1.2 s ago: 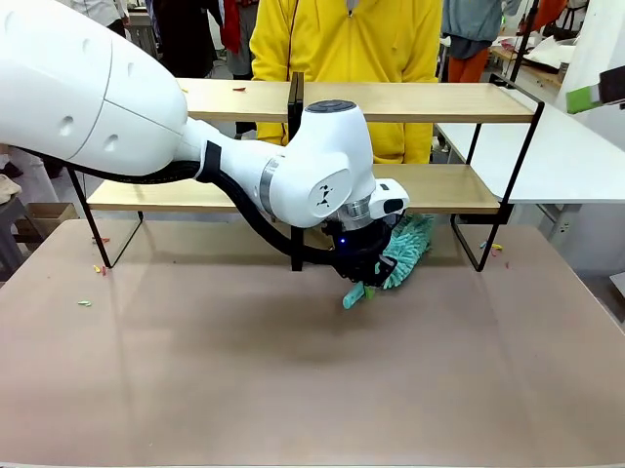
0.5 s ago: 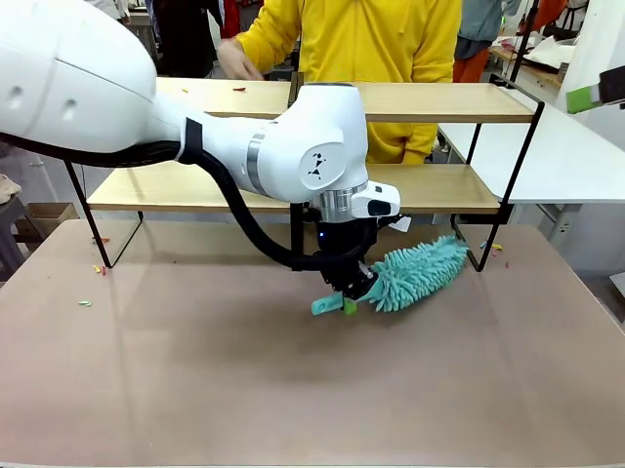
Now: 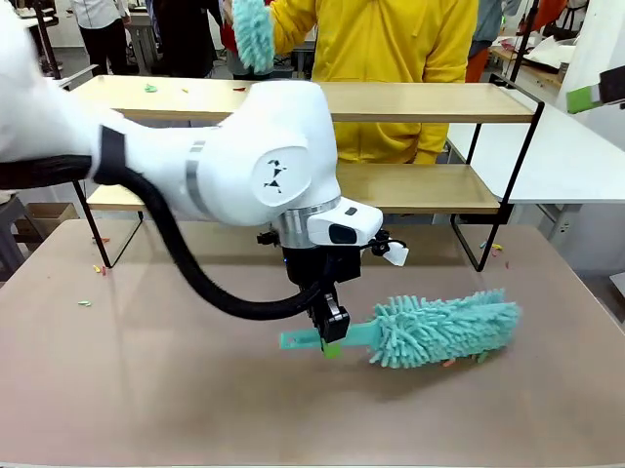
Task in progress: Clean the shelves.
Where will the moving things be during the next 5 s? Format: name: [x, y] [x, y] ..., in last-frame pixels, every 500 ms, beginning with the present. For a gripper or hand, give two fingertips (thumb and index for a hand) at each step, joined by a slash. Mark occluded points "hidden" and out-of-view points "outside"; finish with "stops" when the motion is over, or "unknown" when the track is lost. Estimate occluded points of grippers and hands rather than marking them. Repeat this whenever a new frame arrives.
teal microfiber duster: [408, 331] [426, 324] [366, 363] [337, 348] [340, 354] [333, 346] [247, 232] [132, 83] hidden hidden hidden
teal microfiber duster: [252, 29] [240, 51] [161, 50] [117, 54] [98, 31] [77, 26] [61, 66] hidden hidden hidden hidden
red paper clip: [239, 90] hidden hidden hidden hidden hidden hidden [63, 248] stops
green paper clip: [150, 89] hidden [132, 88] hidden hidden hidden hidden [126, 232] stops
hand on the left: [237, 8]/[231, 23] [237, 14]/[224, 20] [177, 12]/[159, 10] [146, 16]/[127, 10] [144, 10]/[133, 14] [141, 19]/[135, 30] [177, 110]/[173, 119] [263, 211]/[263, 222] [276, 214]/[273, 223] [276, 213]/[273, 223] [283, 211]/[281, 222]
robot's left gripper: [334, 355]/[331, 350] [331, 369]/[328, 362] [217, 408]/[219, 399] [165, 390]/[169, 380] [177, 395]/[181, 385] [174, 390]/[177, 380] [93, 307]/[99, 299] outside outside outside outside

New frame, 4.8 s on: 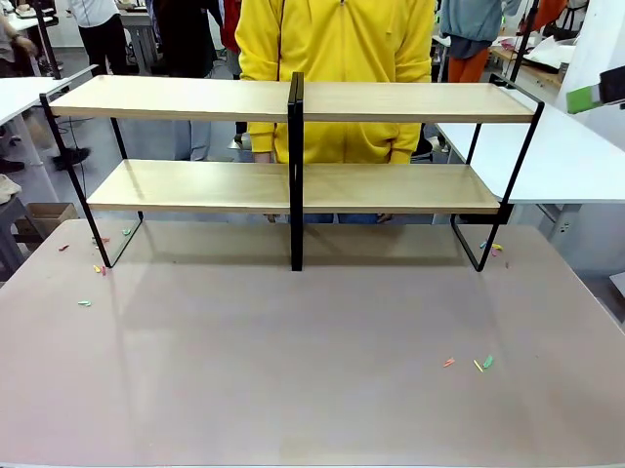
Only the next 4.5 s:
teal microfiber duster: hidden hidden hidden [30, 245] [78, 435] [101, 376] [115, 323] [122, 336] [128, 348] [129, 350]
hand on the left: [274, 212]/[272, 222] [296, 211]/[295, 221] outside outside outside outside outside outside outside outside
hand on the right: [378, 214]/[379, 222] [396, 214]/[399, 223] stops
robot's right gripper: [621, 104]/[571, 104] [621, 104]/[571, 104] [621, 104]/[571, 104] [527, 219]/[498, 198] [521, 297]/[494, 260] [520, 283]/[491, 249] stops

